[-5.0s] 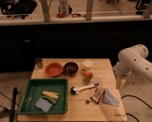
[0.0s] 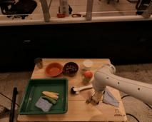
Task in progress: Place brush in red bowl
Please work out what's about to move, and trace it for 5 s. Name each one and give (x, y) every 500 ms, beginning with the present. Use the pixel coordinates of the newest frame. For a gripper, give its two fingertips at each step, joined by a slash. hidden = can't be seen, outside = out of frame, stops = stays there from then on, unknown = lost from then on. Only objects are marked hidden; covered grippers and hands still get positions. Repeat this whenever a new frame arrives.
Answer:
robot's right gripper: (97, 101)/(92, 85) (97, 102)/(92, 85) (97, 101)/(92, 85) (97, 101)/(92, 86) (96, 100)/(89, 85) (93, 99)/(86, 85) (91, 98)/(84, 84) (90, 97)/(83, 83) (90, 96)/(84, 82) (89, 95)/(84, 85) (87, 91)/(86, 89)

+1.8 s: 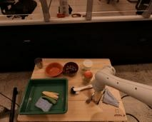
white dish brush with black bristles: (84, 89) (84, 89) (84, 89) (84, 89) (84, 89) (84, 88) (84, 88) (83, 87) (81, 84) (80, 82) (79, 80)
robot's right gripper: (96, 101)/(91, 85) (94, 99)/(87, 85) (92, 99)/(85, 84) (90, 97)/(83, 84) (90, 96)/(83, 83) (90, 96)/(84, 83) (88, 93)/(85, 87) (87, 90)/(87, 90) (87, 89)/(87, 88) (87, 87)/(87, 86) (86, 85)/(86, 84)

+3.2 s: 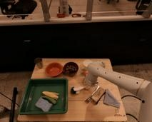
white dish brush with black bristles: (84, 88) (82, 86) (81, 84) (79, 81) (78, 79) (77, 77) (75, 75) (74, 73) (73, 71) (71, 69) (70, 66)
robot's right gripper: (87, 91)/(86, 89) (87, 90)/(87, 89) (87, 88)/(86, 87) (87, 86)/(86, 85) (85, 83)/(84, 82) (83, 79)/(83, 79) (82, 76)/(81, 76) (80, 74)/(80, 73) (78, 71)/(78, 70) (76, 69)/(75, 68) (73, 67)/(73, 67)

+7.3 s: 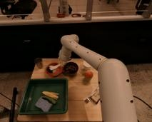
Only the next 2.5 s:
white dish brush with black bristles: (58, 66) (58, 66) (58, 67) (56, 67) (54, 66) (53, 66)
robot's right gripper: (61, 67)/(60, 66) (60, 68)/(60, 67) (60, 68)/(59, 67) (60, 68)/(59, 67) (57, 67)/(56, 66) (55, 67)/(55, 66)

